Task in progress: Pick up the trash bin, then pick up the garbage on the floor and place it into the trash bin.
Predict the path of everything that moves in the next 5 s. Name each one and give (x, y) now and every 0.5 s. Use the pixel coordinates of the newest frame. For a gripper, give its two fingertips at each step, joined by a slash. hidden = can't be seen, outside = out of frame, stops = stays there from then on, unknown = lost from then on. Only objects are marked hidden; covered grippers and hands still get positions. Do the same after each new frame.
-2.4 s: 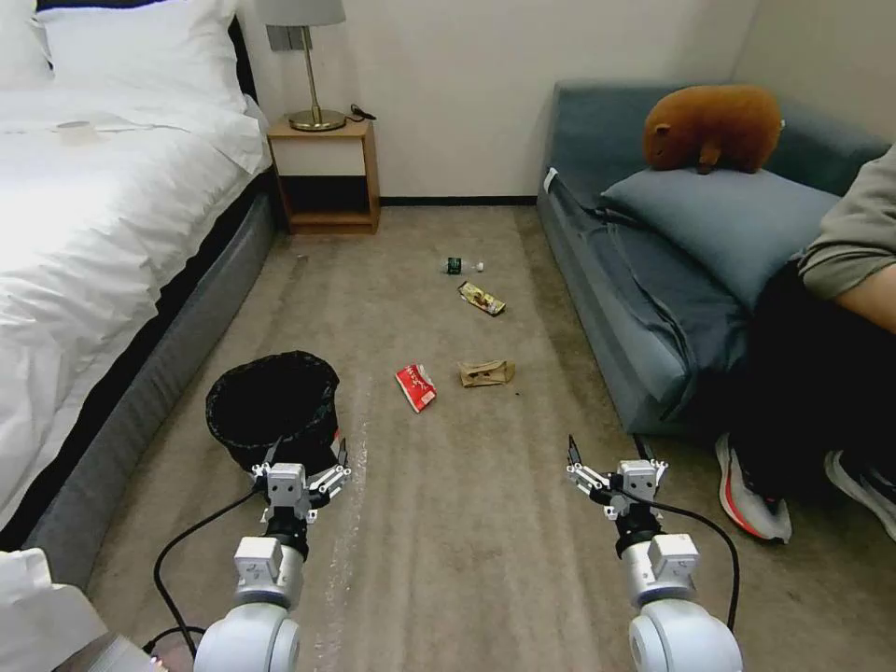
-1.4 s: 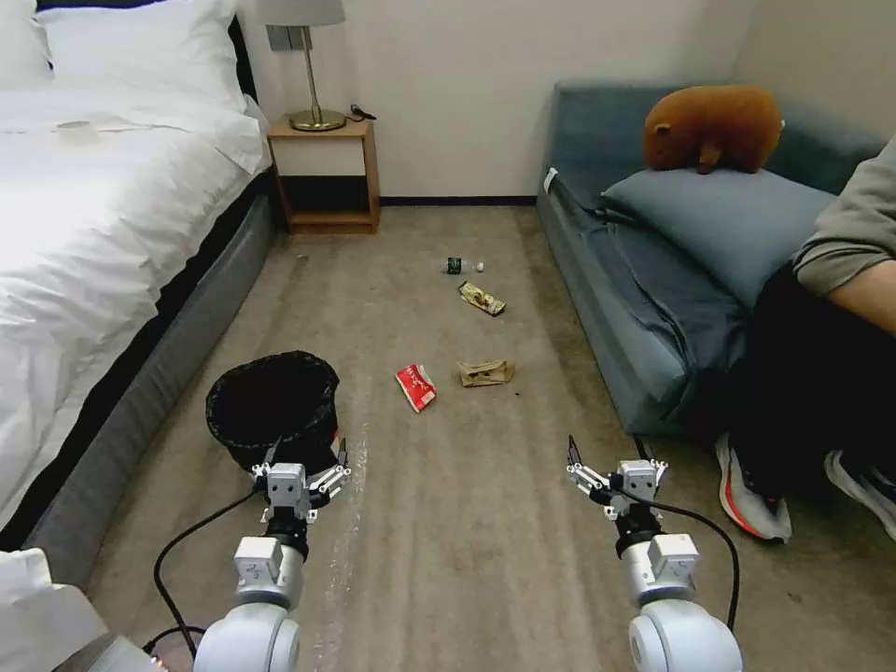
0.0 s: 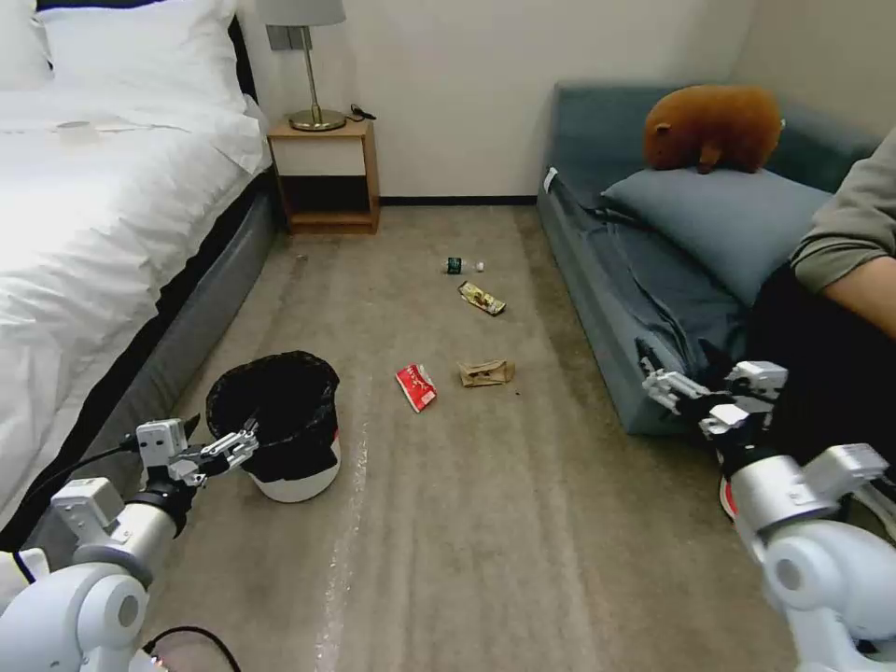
robot's left gripper: (196, 424)/(259, 416) (161, 444)/(224, 420) (114, 446)/(183, 415) (89, 412)/(170, 390) (147, 428)/(207, 399) (145, 451)/(194, 412) (183, 443)/(223, 404) (180, 453)/(218, 414) (213, 445)/(237, 419) (228, 443)/(233, 438) (220, 448)/(222, 446)
robot's right gripper: (698, 343)/(634, 344) (652, 364)/(588, 367) (716, 354)/(637, 355) (658, 380)/(594, 375) (664, 382)/(599, 380) (659, 387)/(593, 385) (643, 392)/(578, 395) (627, 400)/(562, 408) (611, 402)/(547, 413) stops

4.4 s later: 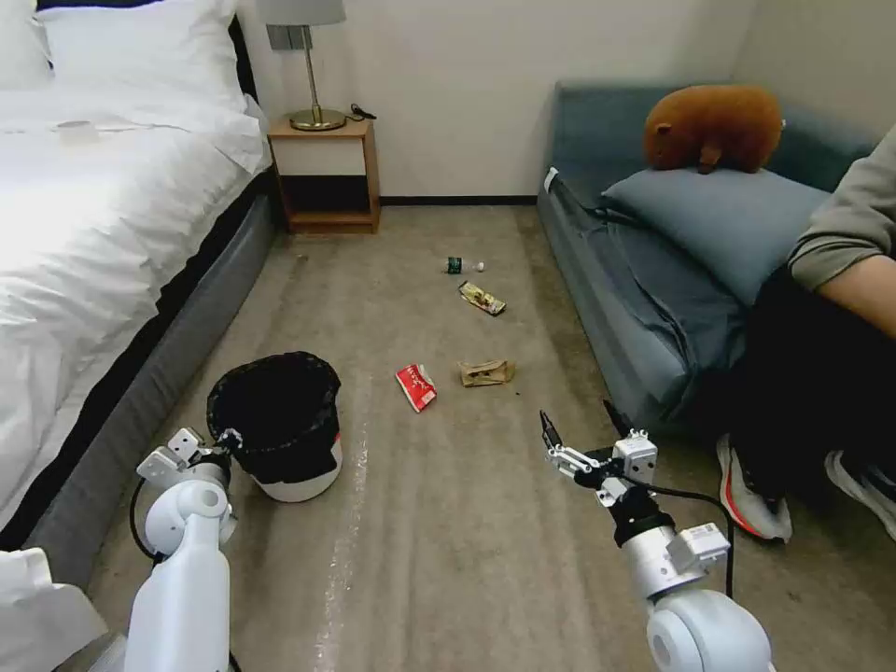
trash bin with black liner: (277, 424) (277, 427) (254, 450) (240, 462) (241, 459) (243, 457) (246, 458) (251, 455) (255, 455) stops
brown paper bag: (486, 374) (486, 374) (486, 374) (486, 374) (486, 374) (486, 375) (487, 378) (486, 385) (489, 393) (489, 402) (489, 412)
crushed red paper cup: (416, 388) (416, 388) (416, 388) (416, 388) (416, 388) (416, 389) (415, 392) (414, 400) (414, 407) (413, 417) (413, 428)
robot's left gripper: (226, 443)/(235, 433) (224, 447)/(226, 445) (175, 456)/(178, 455) (171, 453)/(174, 451) (162, 456)/(164, 454) (164, 463)/(167, 461) (164, 462)/(168, 460) (168, 458)/(172, 457) (174, 459)/(177, 457) stops
robot's right gripper: (607, 403)/(543, 414) (608, 399)/(546, 409) (625, 388)/(560, 394) (639, 392)/(572, 401) (634, 400)/(570, 408) (632, 403)/(569, 412) (635, 405)/(573, 415) (643, 411)/(580, 419) (643, 411)/(580, 420) (645, 411)/(582, 418) (649, 407)/(586, 413)

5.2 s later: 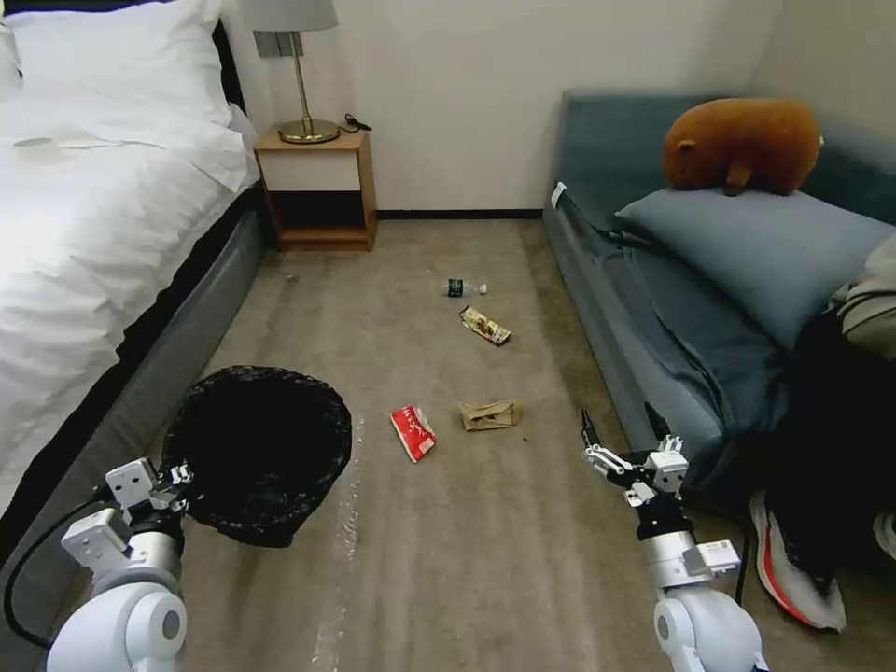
brown paper bag: (489, 416) (491, 424) (493, 435) (494, 445) (495, 457) (496, 469) (497, 481) (497, 493) (498, 507) (500, 521) (501, 535)
crushed red paper cup: (413, 433) (413, 442) (412, 453) (412, 465) (411, 477) (410, 491) (408, 505) (406, 518) (406, 532) (405, 548) (404, 562)

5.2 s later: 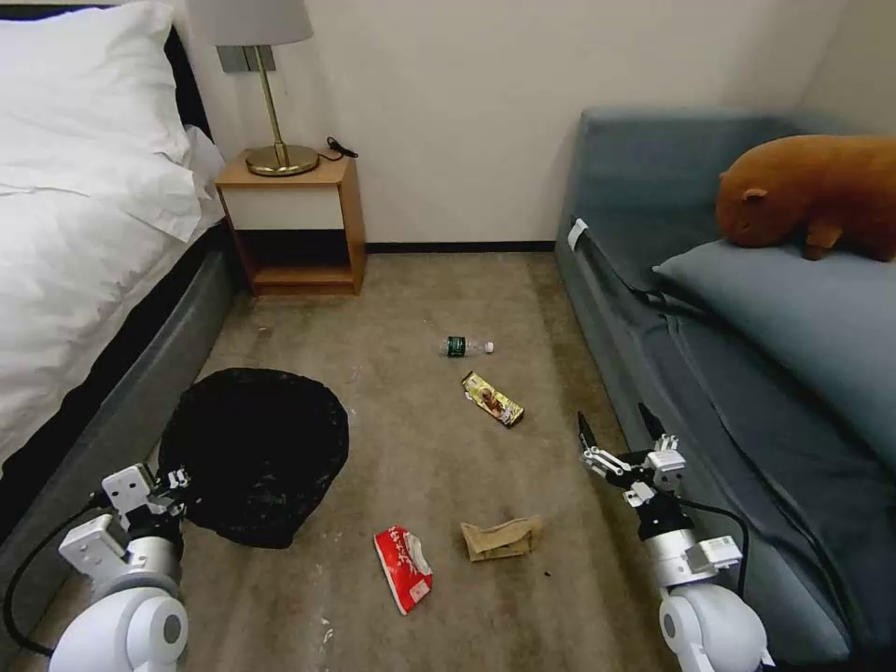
robot's right gripper: (638, 408)/(578, 417) (626, 398)/(567, 411) (565, 409)/(521, 443) (565, 411)/(538, 461) (554, 439)/(538, 490) (530, 471)/(524, 523) (526, 492)/(523, 544) (527, 503)/(523, 553) (516, 507)/(510, 556) (522, 517)/(517, 550) (517, 529)/(516, 535)

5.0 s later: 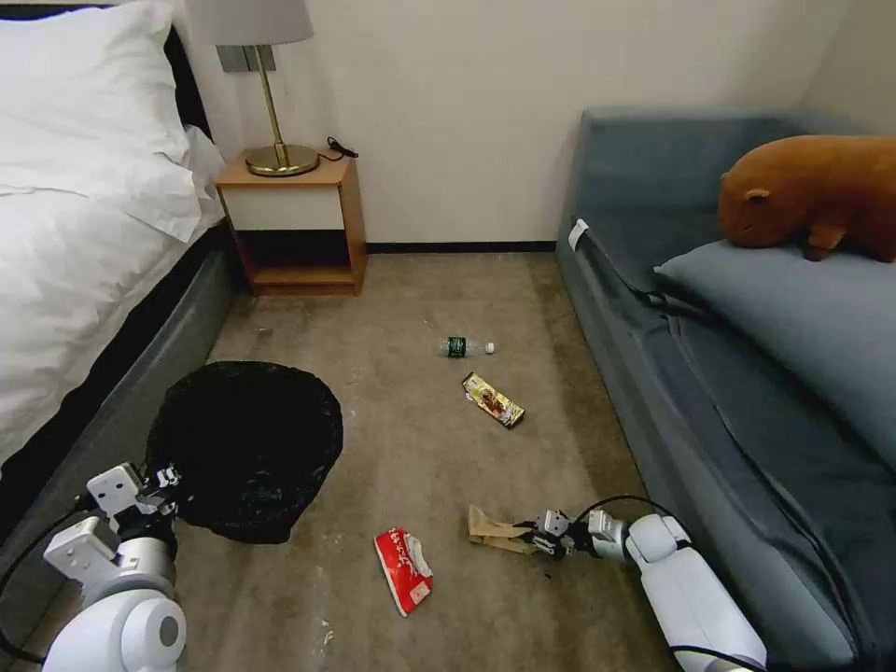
trash bin with black liner: (245, 451) (249, 453) (254, 457) (258, 455) stops
brown paper bag: (503, 532) (505, 521) (499, 501) (466, 454) (400, 386) (309, 372) (269, 390) (244, 413) (276, 476) (277, 484) (276, 485)
robot's left gripper: (163, 460)/(166, 459) (168, 462)/(170, 460) (176, 466)/(179, 464) (180, 462)/(183, 461) (188, 459)/(191, 457) (191, 458)/(194, 457) (193, 456)/(196, 455) (194, 456)/(196, 454) (194, 455)/(196, 454) (194, 454)/(197, 453) (188, 459)/(190, 457)
robot's right gripper: (517, 529)/(516, 535) (519, 527)/(519, 527) (515, 510)/(515, 510) (474, 462)/(474, 463) (413, 393)/(413, 393) (314, 386)/(314, 386) (270, 408)/(269, 408) (266, 421)/(260, 432) (281, 409)/(258, 454) (303, 348)/(265, 405) (403, 268)/(354, 310)

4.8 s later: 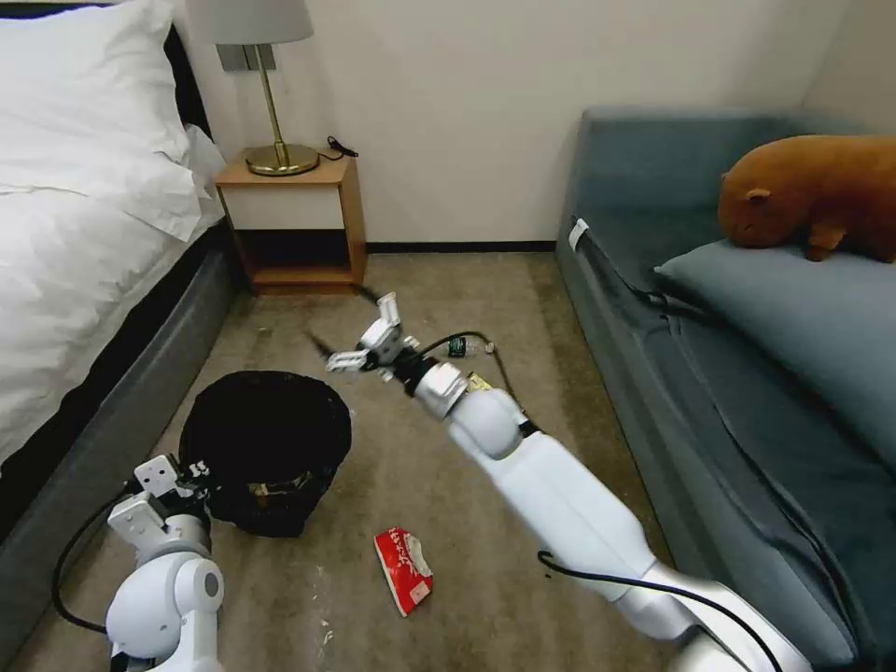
crushed red paper cup: (403, 568) (403, 568) (403, 568) (403, 568) (403, 568) (403, 568) (403, 568) (404, 572) (410, 565) (419, 555) (423, 555)
robot's right gripper: (353, 287)/(309, 336) (466, 304)/(416, 331) (471, 364)/(426, 393) (465, 388)/(422, 420) (432, 437)/(399, 479) (409, 495)/(386, 543) (421, 523)/(402, 571) (430, 527)/(412, 574) (429, 535)/(417, 565) (426, 549)/(424, 554) (428, 553)/(427, 553)

